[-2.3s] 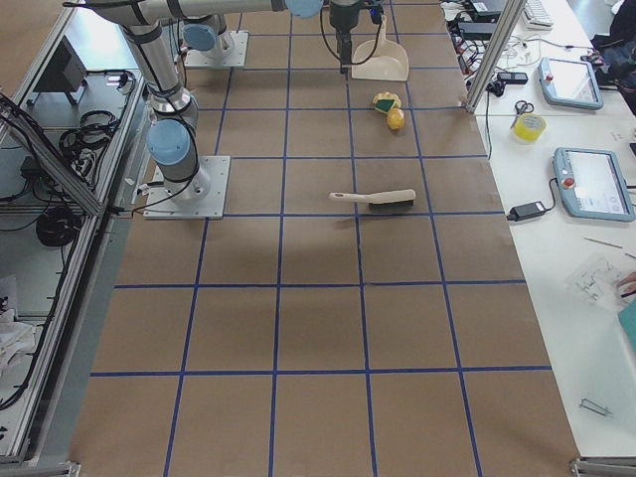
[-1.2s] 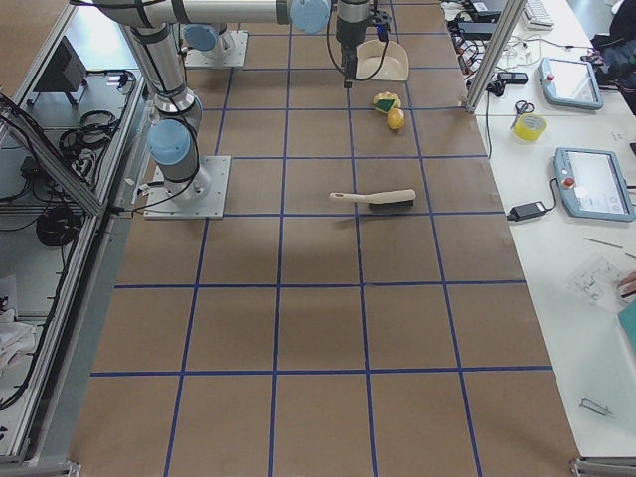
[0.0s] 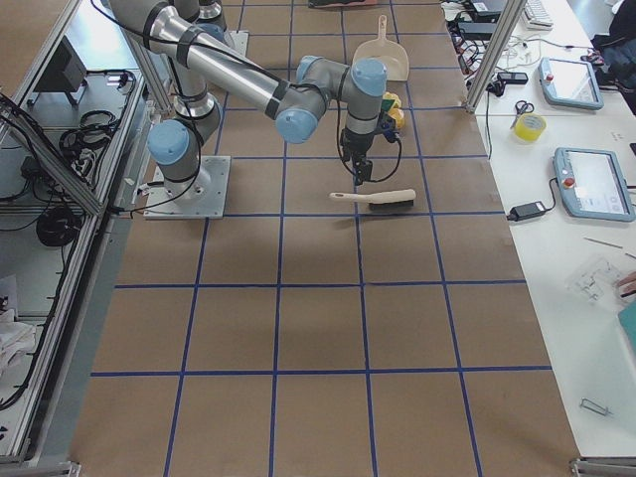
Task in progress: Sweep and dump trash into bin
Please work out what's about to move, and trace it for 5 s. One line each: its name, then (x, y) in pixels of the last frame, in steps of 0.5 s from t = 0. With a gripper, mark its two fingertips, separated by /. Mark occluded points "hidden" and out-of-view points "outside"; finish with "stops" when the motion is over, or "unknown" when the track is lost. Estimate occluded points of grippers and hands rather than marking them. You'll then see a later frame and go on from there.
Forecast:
cream hand brush with black bristles: (379, 199) (379, 199) (379, 199) (379, 199) (379, 199) (380, 198) (385, 176) (390, 155) (394, 141) (393, 128) (388, 118)
robot's left gripper: outside/(347, 1) outside/(344, 3) (374, 2)/(354, 8) (386, 3)/(365, 4) (390, 11)/(372, 12) (393, 20)/(376, 20) (393, 25)/(377, 25) (393, 27)/(378, 26) (392, 29)/(378, 28) stops
robot's right gripper: (347, 162)/(358, 184) (346, 177)/(356, 200) (347, 186)/(352, 209) (342, 189)/(346, 212) (340, 195)/(343, 209) (342, 199)/(343, 205) (346, 184)/(346, 190) (354, 150)/(355, 156) (364, 135)/(365, 141) (359, 124)/(360, 129) (353, 112)/(353, 117)

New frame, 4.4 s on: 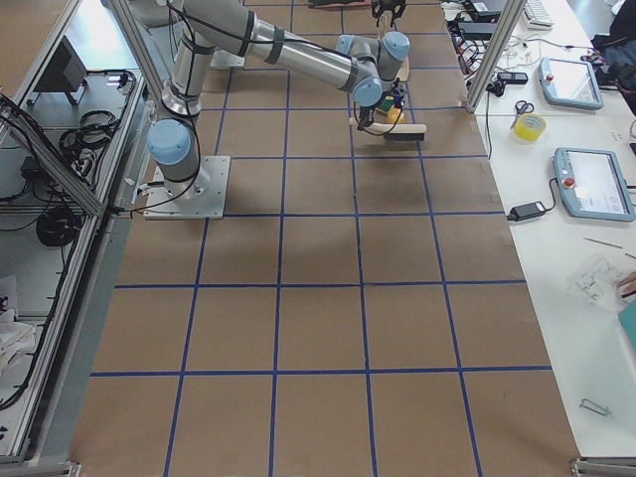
cream hand brush with black bristles: (394, 130) (389, 120) (384, 110) (383, 98) (381, 87) (377, 75) (371, 64) (371, 57) (383, 57) (396, 65) (408, 80)
yellow and green sponge: (384, 104) (383, 102) (382, 99) hidden hidden hidden hidden (368, 67) stops
orange-yellow potato-shaped toy: (396, 116) (398, 109) (401, 102) (405, 95) (409, 87) (410, 84) stops
pale toy croissant: hidden hidden (386, 94) hidden hidden hidden hidden (386, 67) stops
robot's right gripper: (360, 126)/(361, 132) (354, 114)/(354, 119) (349, 102)/(348, 107) (350, 89)/(349, 93) (348, 80)/(347, 84) (343, 69)/(342, 73) (336, 56)/(335, 60) (335, 46)/(333, 50) (342, 44)/(341, 49) (358, 61)/(357, 65) (369, 80)/(369, 85)

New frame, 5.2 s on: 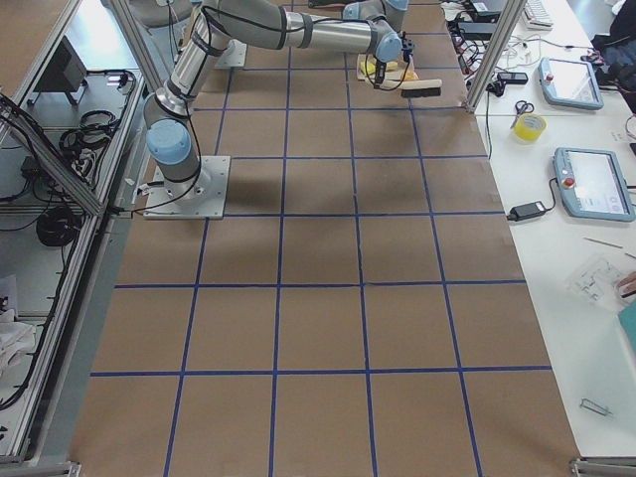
cream hand brush with black bristles: (414, 87) (417, 90) (419, 91) (411, 84) (403, 78) (402, 76) (401, 74) (399, 76) (395, 102) (391, 128) (390, 149)
orange-yellow potato-shaped toy: (409, 81) (409, 80) (409, 79) (406, 74) (402, 69) (402, 67) (402, 65) (402, 63) (403, 62) stops
robot's right gripper: (376, 84)/(376, 89) (384, 90)/(384, 94) (382, 90)/(383, 95) (375, 84)/(375, 88) (364, 75)/(365, 80) (354, 65)/(354, 69) (352, 59)/(352, 63) (364, 66)/(363, 70) (357, 89)/(357, 94) (350, 118)/(350, 124) (349, 165)/(349, 172)

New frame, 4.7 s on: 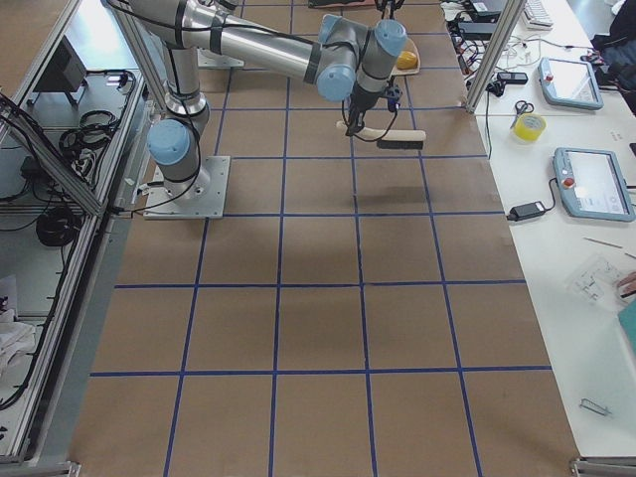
cream hand brush with black bristles: (390, 137) (390, 156) (390, 175) (390, 193) (384, 196) (378, 199) stops
beige dustpan: (393, 52) (392, 48) (391, 45) (390, 42) stops
orange-yellow potato-shaped toy: (405, 61) (405, 57) (404, 53) (403, 50) stops
robot's left gripper: (391, 22)/(384, 23) (390, 19)/(383, 20) (388, 14)/(381, 15) (387, 11)/(380, 11) (386, 7)/(379, 7) (384, 6)/(377, 7) (383, 10)/(376, 10) (384, 13)/(377, 14) (387, 15)/(375, 16) stops
robot's right gripper: (349, 134)/(349, 141) (353, 177)/(353, 184) (355, 187)/(355, 193) (350, 188)/(351, 194) (351, 187)/(352, 196) (355, 179)/(355, 198) (366, 156)/(367, 179) (361, 133)/(361, 156) (363, 123)/(361, 145) (367, 114)/(365, 135) (364, 113)/(363, 133)

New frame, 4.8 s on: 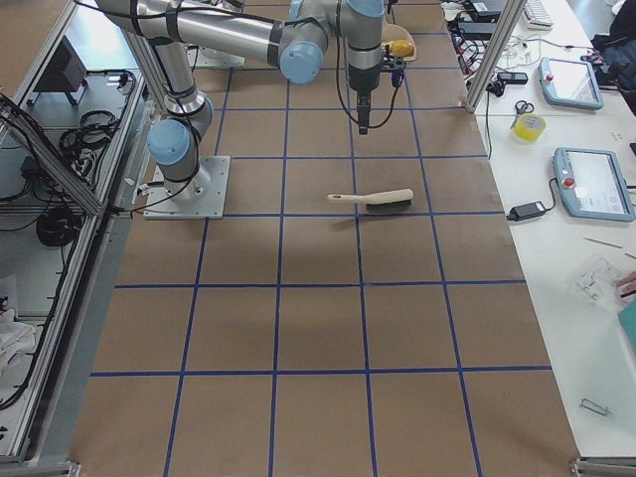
beige dustpan: (388, 39) (388, 39) (388, 39) (386, 28) (384, 14) hidden hidden hidden hidden hidden hidden
yellow and green sponge: hidden hidden (374, 52) (372, 38) (369, 22) hidden hidden hidden hidden hidden hidden
orange-yellow potato-shaped toy: (401, 48) (402, 47) (402, 47) (400, 34) (398, 17) hidden hidden hidden hidden hidden hidden
pale toy croissant: (383, 44) (383, 43) (383, 43) (382, 30) (379, 15) hidden hidden hidden hidden hidden hidden
robot's left gripper: (388, 17)/(373, 17) (385, 20)/(375, 20) (384, 20)/(377, 20) (384, 12)/(378, 12) outside outside outside outside outside stops
robot's right gripper: (365, 114)/(364, 134) (362, 113)/(363, 133) (355, 94)/(359, 112) (345, 77)/(351, 94) (331, 59)/(337, 78) (329, 60)/(334, 79) (326, 61)/(331, 80) (320, 62)/(325, 82) stops

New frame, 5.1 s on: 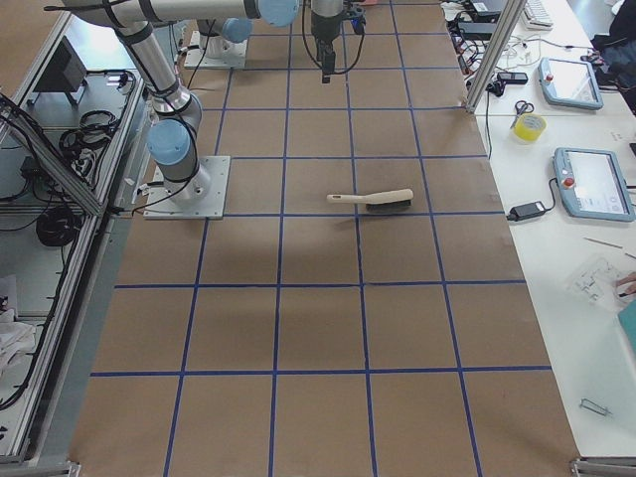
beige dustpan: hidden hidden hidden hidden (376, 1) (380, 10) (386, 25) (393, 39) (390, 46) (386, 51) (383, 54)
robot's left gripper: outside outside outside outside outside outside (393, 7)/(386, 6) (396, 20)/(389, 20) (392, 25)/(385, 25) (389, 27)/(382, 26) (385, 30)/(378, 29)

